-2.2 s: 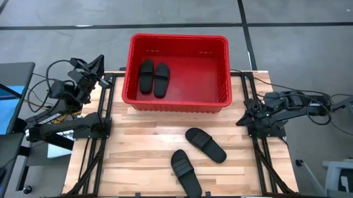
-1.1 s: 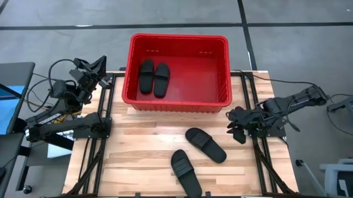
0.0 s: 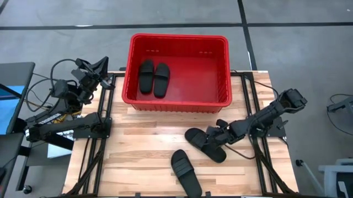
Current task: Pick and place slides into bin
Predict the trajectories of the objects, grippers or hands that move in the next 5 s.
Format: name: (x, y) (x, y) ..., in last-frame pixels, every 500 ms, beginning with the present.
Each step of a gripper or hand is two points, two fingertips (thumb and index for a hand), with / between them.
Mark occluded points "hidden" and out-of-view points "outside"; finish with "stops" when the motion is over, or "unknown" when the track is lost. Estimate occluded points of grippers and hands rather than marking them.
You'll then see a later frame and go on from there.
black slide sandal: (205, 145) (204, 143) (204, 142) (204, 142) (205, 140) (206, 135) (207, 123) (207, 108) (207, 90) (206, 73) (206, 61)
robot's right gripper: (209, 141)/(211, 137) (206, 135)/(207, 132) (205, 137)/(205, 136) (206, 135)/(206, 135) (207, 131)/(207, 131) (209, 125)/(209, 125) (211, 114)/(211, 114) (210, 99)/(210, 99) (212, 81)/(212, 81) (212, 63)/(212, 63) (215, 52)/(215, 52)

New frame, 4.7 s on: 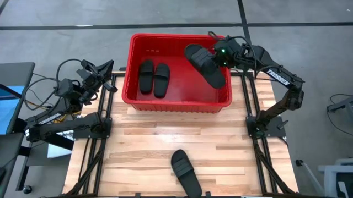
black slide sandal: (205, 66) (206, 58) (200, 67) (202, 74) (206, 75) (208, 78) (208, 82) (209, 84) (210, 87) stops
robot's left gripper: (113, 60)/(113, 60) (113, 60)/(113, 60) (116, 63)/(116, 63) (118, 64)/(118, 64) (119, 66)/(119, 66) stops
robot's right gripper: (213, 58)/(213, 58) (216, 52)/(216, 52) (208, 62)/(208, 62) (209, 69)/(209, 69) (215, 70)/(215, 70) (216, 72)/(216, 72) (214, 76)/(214, 76) (214, 77)/(214, 77) (211, 77)/(213, 76) (210, 77)/(212, 77) (200, 65)/(202, 64)

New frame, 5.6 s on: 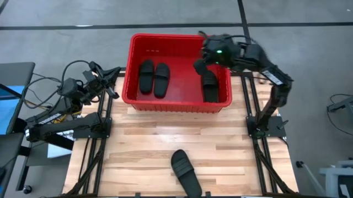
robot's left gripper: (121, 67)/(121, 67) (122, 74)/(122, 74) (133, 101)/(133, 101) (138, 109)/(138, 109) (138, 109)/(138, 109) (136, 114)/(135, 116) (141, 125)/(140, 127) (150, 132)/(149, 134) (160, 137)/(160, 139) (169, 138)/(168, 141) (168, 137)/(168, 142)
robot's right gripper: (201, 51)/(203, 50) (211, 47)/(213, 46) (211, 51)/(212, 49) (211, 51)/(212, 50) (211, 52)/(212, 50) (212, 54)/(213, 52) (213, 55)/(214, 53) (214, 57)/(215, 55) (216, 59)/(217, 57) (219, 60)/(220, 57) (232, 59)/(234, 57)

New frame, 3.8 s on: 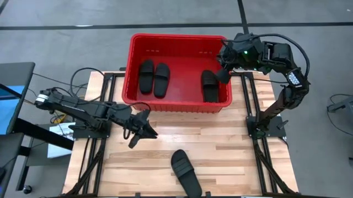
robot's left gripper: (157, 135)/(156, 137) (165, 139)/(165, 141) (171, 135)/(170, 140) (172, 143)/(172, 150) (179, 149)/(181, 155) (178, 149)/(180, 154) (176, 151)/(178, 155) (175, 149)/(177, 153) (174, 153)/(177, 157) (175, 155)/(178, 159) (178, 155)/(179, 156)
robot's right gripper: (215, 58)/(216, 56) (217, 60)/(218, 58) (227, 59)/(228, 56) (237, 59)/(239, 57) (239, 62)/(240, 60) (238, 64)/(239, 62) (240, 64)/(241, 61) stops

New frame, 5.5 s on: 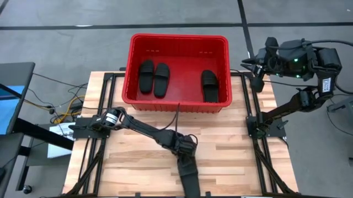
black slide sandal: (189, 175) (184, 169) (181, 156) (180, 140) (178, 125) (177, 108) (178, 88) (178, 67) (176, 53) (182, 59) (187, 67)
human hand: outside outside outside outside outside outside outside outside (139, 197)/(137, 192) (154, 183)/(153, 176) (167, 182)/(165, 175)
robot's left gripper: (183, 153)/(183, 153) (179, 147)/(179, 147) (178, 137)/(178, 137) (177, 123)/(177, 124) (172, 107)/(172, 107) (163, 90)/(163, 90) (167, 68)/(168, 68) (168, 49)/(168, 49) (166, 32)/(166, 33) (175, 39)/(175, 39) (183, 48)/(183, 48)
robot's right gripper: (241, 65)/(242, 62) (240, 65)/(241, 63) (247, 61)/(248, 59) (248, 61)/(249, 58) (246, 61)/(248, 59) (235, 73)/(237, 71) (235, 65)/(236, 64) (253, 56)/(255, 54) (245, 60)/(246, 59) (239, 60)/(241, 59) (237, 60)/(239, 59)

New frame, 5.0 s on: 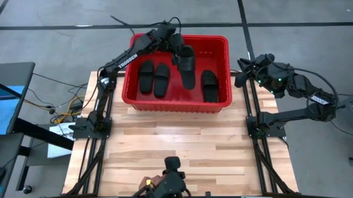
black slide sandal: (187, 67) (189, 75) (190, 83) (193, 86) (191, 90) stops
human hand: (167, 182)/(165, 175) (169, 187)/(167, 181) (172, 192)/(170, 186) (176, 195)/(173, 189) (178, 191)/(174, 185) (179, 188)/(175, 182) (179, 186)/(173, 180) (178, 185)/(173, 178) (175, 183)/(173, 176) outside outside
robot's left gripper: (183, 48)/(183, 48) (187, 58)/(187, 58) (188, 64)/(188, 64) (190, 69)/(190, 69) (190, 72)/(190, 73) (192, 69)/(192, 71) (191, 69)/(192, 71) (191, 66)/(192, 71) (190, 53)/(192, 59) (175, 28)/(178, 35) (160, 40)/(163, 47)
robot's right gripper: (237, 60)/(239, 59) (240, 57)/(242, 56) (240, 57)/(242, 56) (240, 57)/(242, 56) (240, 57)/(242, 56) (240, 57)/(242, 56) (240, 57)/(242, 56) (240, 57)/(242, 56) (240, 57)/(242, 56) (236, 59)/(237, 57) (226, 67)/(227, 65)

